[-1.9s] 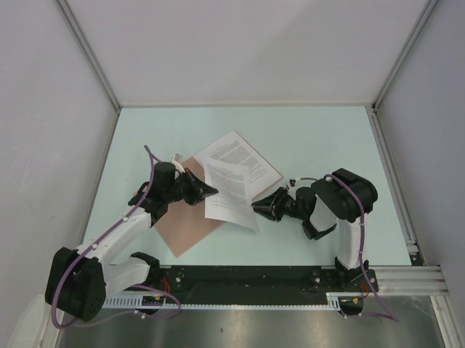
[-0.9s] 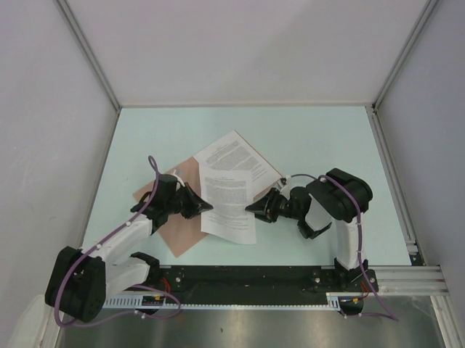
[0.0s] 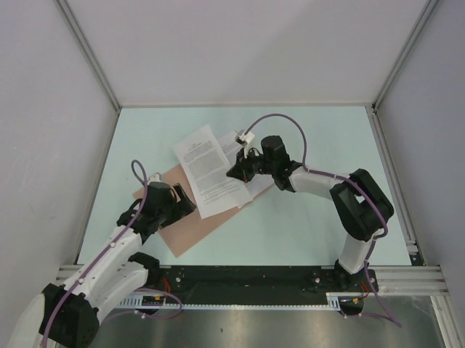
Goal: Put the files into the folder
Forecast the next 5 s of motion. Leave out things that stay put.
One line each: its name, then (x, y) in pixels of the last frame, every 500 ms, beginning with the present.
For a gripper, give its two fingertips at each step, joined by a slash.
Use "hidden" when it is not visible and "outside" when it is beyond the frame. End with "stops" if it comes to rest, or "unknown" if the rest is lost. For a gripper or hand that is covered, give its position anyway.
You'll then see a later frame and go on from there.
printed paper sheet: (212, 173) (206, 171) (211, 175) (219, 177) (218, 182) (214, 186) (212, 186) (212, 186) (209, 184) (206, 179) (209, 173)
robot's left gripper: (174, 217)/(194, 206) (166, 227)/(184, 211) (169, 225)/(188, 211) (187, 199)/(206, 189) (188, 162)/(206, 146) (194, 170)/(208, 155) (200, 163)/(201, 161) (201, 162)/(201, 162) (199, 158)/(199, 158) (177, 163)/(193, 148) (170, 162)/(192, 149)
robot's right gripper: (227, 174)/(227, 174) (221, 166)/(221, 166) (225, 169)/(225, 169) (234, 167)/(234, 167) (227, 178)/(227, 178) (223, 179)/(223, 179) (222, 181)/(222, 180) (217, 186)/(222, 179) (216, 189)/(218, 186) (217, 183)/(217, 183) (219, 178)/(219, 178)

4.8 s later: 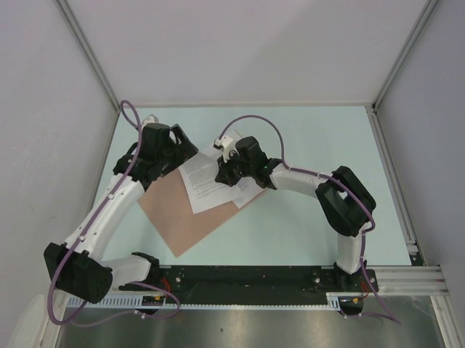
printed paper sheet: (206, 175) (213, 170) (215, 171) (212, 172) (208, 172) (199, 173) (192, 173) (189, 172) (186, 179) (188, 186) (188, 192)
robot's left gripper: (174, 163)/(195, 148) (162, 169)/(185, 157) (167, 217)/(188, 204) (170, 221)/(189, 206) (170, 223)/(189, 208) (168, 224)/(187, 208) (160, 230)/(178, 211) (160, 230)/(178, 211) (160, 230)/(178, 211) (160, 230)/(178, 211) (156, 230)/(174, 211)
robot's right gripper: (216, 179)/(216, 179) (226, 175)/(226, 175) (223, 183)/(223, 183) (222, 182)/(222, 182) (225, 180)/(225, 180) (219, 186)/(219, 186) (212, 178)/(212, 178) (212, 177)/(212, 177) (207, 188)/(207, 188) (208, 191)/(208, 191) (202, 202)/(203, 201)

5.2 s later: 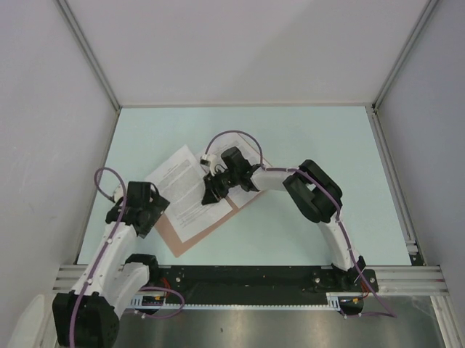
printed paper sheet: (187, 194) (189, 196) (187, 199) (187, 204) (186, 201) (186, 201) (186, 205) stops
robot's left gripper: (149, 227)/(164, 206) (144, 226)/(156, 204) (145, 221)/(157, 199) (147, 217)/(158, 195) (150, 222)/(161, 200) (153, 221)/(164, 200) (154, 221)/(164, 200) (153, 221)/(164, 200) (153, 221)/(164, 200) (141, 212)/(154, 191) (152, 215)/(168, 196)
robot's right gripper: (203, 203)/(206, 198) (210, 194)/(212, 193) (205, 194)/(205, 194) (204, 200)/(204, 200) (205, 198)/(205, 198) (204, 198)/(204, 198) (206, 203)/(206, 203) (206, 202)/(206, 202) (205, 204)/(205, 204) (208, 197)/(217, 192) (215, 184)/(219, 181)

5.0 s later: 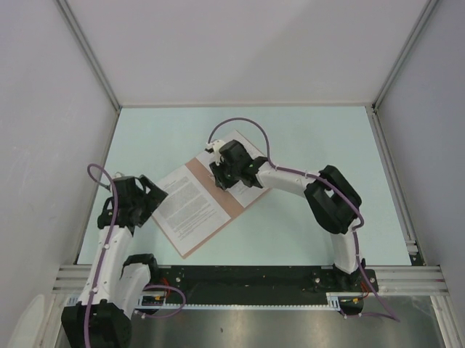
printed paper sheet: (187, 208) (187, 208) (187, 208) (190, 204) (195, 199) (197, 195) (197, 191) (194, 184) (191, 186) (187, 185) (183, 184)
brown folder: (211, 191) (211, 191) (211, 191) (215, 188) (221, 184) (225, 182) (226, 179) (224, 174) (222, 176) (218, 178) (218, 178)
robot's left gripper: (150, 213)/(166, 194) (156, 216)/(172, 198) (157, 219)/(173, 200) (160, 217)/(176, 199) (165, 221)/(180, 203) (170, 220)/(184, 202) (175, 215)/(187, 199) (180, 219)/(191, 203) (178, 212)/(185, 205) (181, 205)/(181, 205) (179, 199)/(179, 199)
robot's right gripper: (217, 184)/(221, 182) (215, 185)/(219, 181) (217, 182)/(218, 181) (223, 178)/(224, 177) (231, 175)/(232, 174) (232, 173)/(234, 172) (233, 169)/(235, 169) (231, 164)/(232, 164) (229, 169)/(231, 169) (228, 187)/(245, 177) (206, 236)/(217, 212)

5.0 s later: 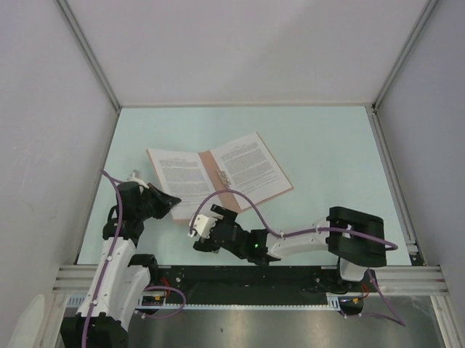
printed paper sheet: (183, 184) (183, 183) (198, 160) (206, 170) (206, 170) (206, 170) (206, 171) (206, 172) (209, 173) (207, 173) (205, 170)
brown folder: (218, 178) (217, 176) (231, 154) (234, 157) (234, 157) (234, 157) (234, 158) stops
robot's left gripper: (179, 200)/(179, 200) (177, 199)/(180, 196) (154, 184)/(171, 170) (149, 189)/(167, 175) (171, 203)/(186, 189) (180, 204)/(193, 191) (181, 204)/(194, 192) (182, 207)/(196, 194) (181, 215)/(194, 199) (191, 209)/(201, 194) (193, 201)/(199, 194)
robot's right gripper: (205, 234)/(216, 211) (201, 215)/(202, 213) (223, 190)/(223, 190) (257, 177)/(257, 177) (240, 174)/(259, 170) (228, 145)/(237, 140) (233, 154)/(240, 149) (239, 152)/(239, 152) stops

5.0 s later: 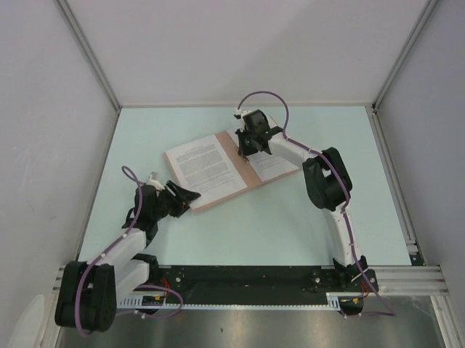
printed paper sheet: (205, 170) (205, 174) (202, 175) (200, 177) (204, 171) (225, 143) hidden hidden hidden hidden hidden
brown folder: (234, 161) (235, 167) (235, 168) (234, 172) (239, 169) (263, 155) (296, 139) (313, 143) (322, 143) stops
robot's left gripper: (193, 202)/(199, 194) (196, 199)/(196, 199) (194, 197)/(194, 197) (192, 200)/(192, 200) (190, 200)/(192, 197) (170, 186)/(187, 173) (167, 185)/(184, 173) (171, 187)/(188, 175) (175, 190)/(191, 178) (184, 182)/(203, 175) unknown
robot's right gripper: (241, 153)/(241, 153) (239, 163)/(246, 161) (226, 198)/(242, 180) (208, 215)/(217, 198) (210, 205)/(210, 205) (233, 175)/(233, 175) (296, 150)/(296, 150) (324, 171)/(324, 171) (341, 161)/(348, 170) (321, 147)/(347, 153) unknown

